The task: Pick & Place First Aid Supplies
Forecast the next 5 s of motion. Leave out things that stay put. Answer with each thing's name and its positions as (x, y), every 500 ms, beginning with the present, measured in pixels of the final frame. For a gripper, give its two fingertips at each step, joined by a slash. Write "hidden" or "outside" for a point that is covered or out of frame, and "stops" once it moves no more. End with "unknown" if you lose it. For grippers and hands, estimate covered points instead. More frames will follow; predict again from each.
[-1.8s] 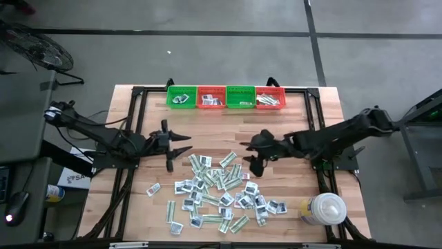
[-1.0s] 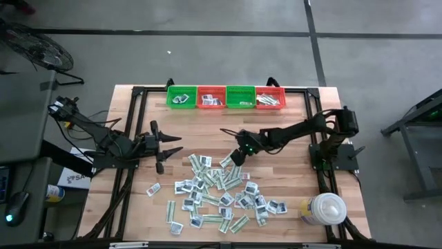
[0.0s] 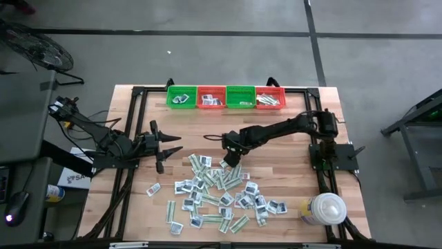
long green-white wrapped bandage: (228, 159) (228, 159) (228, 158) (229, 158) hidden hidden hidden hidden (270, 100) stops
robot's left gripper: (181, 138)/(183, 146) (181, 138)/(183, 147) (181, 139)/(183, 147) (182, 140)/(183, 148) (182, 140)/(183, 148) (181, 138)/(183, 146) (177, 128)/(181, 135) (177, 108)/(182, 114) (179, 84)/(183, 91) (170, 76)/(173, 83) (169, 77)/(172, 85)
robot's right gripper: (233, 157)/(240, 149) (236, 157)/(243, 149) (236, 156)/(241, 151) (237, 155)/(239, 152) (238, 154)/(238, 154) (240, 141)/(240, 141) (251, 113)/(251, 113) (264, 96)/(264, 96) (271, 96)/(271, 96) (274, 98)/(274, 98) (271, 100)/(276, 99)

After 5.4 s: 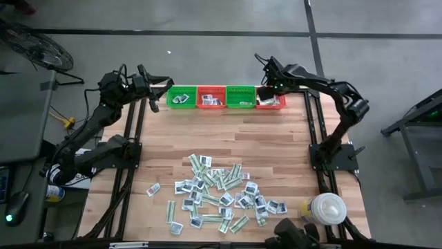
long green-white wrapped bandage: (235, 172) (235, 172) (235, 172) (235, 172) (235, 172) hidden hidden (233, 168) (238, 153) (243, 137) (246, 128)
robot's left gripper: (169, 77)/(172, 84) (170, 79)/(172, 85) (170, 80)/(172, 86) (164, 90)/(166, 97) (166, 102)/(167, 109) (169, 108)/(170, 116) stops
robot's right gripper: (269, 96)/(275, 94) (260, 100)/(264, 97) (250, 129)/(251, 123) (243, 153)/(244, 146) (238, 169)/(239, 159) (236, 168)/(237, 160) (239, 170)/(240, 164) (239, 169)/(239, 169) (241, 166)/(241, 166) (250, 147)/(250, 147) (256, 118)/(256, 118)

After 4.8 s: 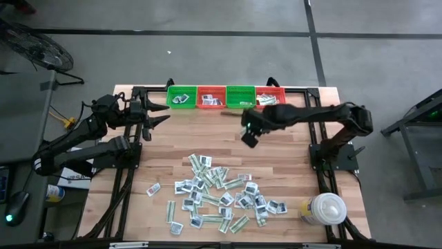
long green-white wrapped bandage: (246, 128) hidden hidden (270, 100) (269, 101) (267, 102) hidden hidden (267, 102) stops
robot's left gripper: (170, 108)/(171, 115) (170, 107)/(171, 115) (166, 98)/(169, 104) (172, 96)/(175, 103) (175, 95)/(178, 102) (175, 96)/(178, 103) (177, 99)/(179, 106) (177, 100)/(180, 108) (177, 101)/(180, 108) (178, 106)/(180, 113) (178, 108)/(180, 115)
robot's right gripper: (253, 128)/(253, 128) (263, 106)/(263, 106) (276, 88)/(276, 88) (274, 94)/(274, 94) (272, 94)/(272, 94) (268, 95)/(273, 93) (260, 99)/(265, 96) (247, 120)/(249, 115) (247, 143)/(248, 138) (253, 169)/(253, 163) (250, 176)/(249, 170)

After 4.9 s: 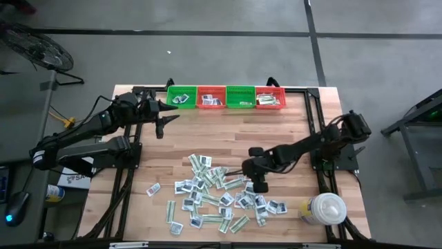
small white wrapped bandage: (244, 176) (244, 176) (244, 176) (244, 176) (245, 176) (246, 175) (249, 167) (249, 139) (247, 110) (242, 97) (241, 99)
robot's left gripper: (178, 108)/(180, 115) (178, 109)/(180, 116) (178, 109)/(180, 116) (178, 109)/(180, 116) (178, 109)/(180, 116) (178, 109)/(180, 116) (178, 107)/(179, 114) (175, 100)/(177, 107) (175, 93)/(179, 99) (171, 87)/(176, 93) (172, 88)/(176, 94)
robot's right gripper: (249, 177)/(248, 171) (249, 175)/(249, 169) (249, 177)/(249, 171) (250, 179)/(251, 173) (251, 176)/(251, 175) (249, 174)/(249, 174) (254, 163)/(254, 163) (254, 137)/(254, 137) (251, 105)/(251, 105) (246, 96)/(246, 96) (245, 99)/(245, 98)

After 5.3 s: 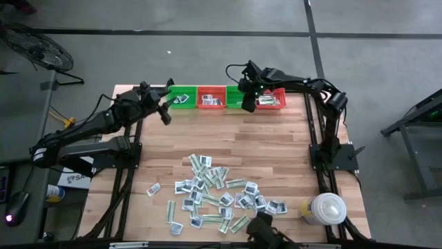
robot's left gripper: (172, 91)/(176, 97) (173, 108)/(176, 114) (164, 118)/(166, 124) (174, 133)/(176, 139) (170, 157)/(172, 162) (161, 184)/(163, 189) (156, 189)/(158, 195) (154, 188)/(155, 195) (149, 192)/(151, 198) stops
robot's right gripper: (243, 101)/(244, 97) (244, 88)/(247, 82) (246, 85)/(248, 79) (247, 86)/(249, 80) stops

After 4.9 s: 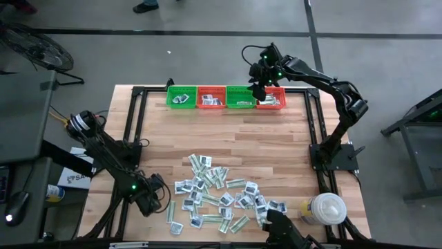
small white wrapped bandage: hidden hidden hidden hidden hidden (202, 115) (205, 111) (207, 108) stops
robot's left gripper: (148, 190)/(151, 195) (150, 193)/(150, 193) (152, 193)/(152, 193) (164, 180)/(164, 180) (183, 144)/(183, 144) (204, 115)/(204, 115) (208, 104)/(208, 104) (209, 107)/(209, 107) stops
robot's right gripper: (247, 89)/(248, 83) (248, 90)/(249, 84) (248, 90)/(249, 84) (248, 91)/(249, 85) (241, 99)/(240, 93) (230, 106)/(228, 100) (217, 103)/(215, 96) (211, 103)/(209, 95) (206, 109)/(204, 102) (203, 107)/(202, 103) (202, 104)/(202, 103)

